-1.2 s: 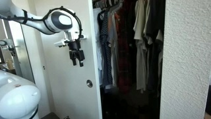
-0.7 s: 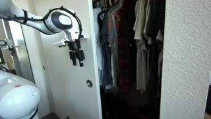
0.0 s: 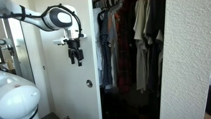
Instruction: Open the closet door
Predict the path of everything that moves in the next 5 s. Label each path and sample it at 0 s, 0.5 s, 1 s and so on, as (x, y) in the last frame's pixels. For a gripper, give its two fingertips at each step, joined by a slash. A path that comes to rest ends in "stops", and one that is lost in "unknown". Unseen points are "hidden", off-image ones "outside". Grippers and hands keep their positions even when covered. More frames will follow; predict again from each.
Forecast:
white sliding closet door: (70, 60) (70, 60) (70, 60) (70, 60) (70, 60) (69, 60) (69, 60) (66, 60) (61, 59) (58, 58) (55, 58)
gripper: (81, 66)/(74, 64) (83, 65)/(76, 60) (100, 65)/(94, 60) (113, 66)/(105, 61) (114, 68)/(106, 63) (112, 66)/(104, 61) (103, 67)/(96, 59) (98, 66)/(91, 59) (90, 65)/(83, 59) (83, 63)/(77, 58) (80, 63)/(74, 58)

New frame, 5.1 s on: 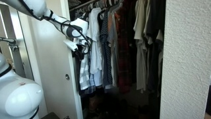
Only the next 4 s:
gripper: (80, 63)/(74, 58) (78, 63)/(73, 58) (77, 63)/(72, 58) (77, 63)/(72, 58) (77, 64)/(71, 59) (78, 62)/(71, 58) (76, 56)/(68, 53) stops

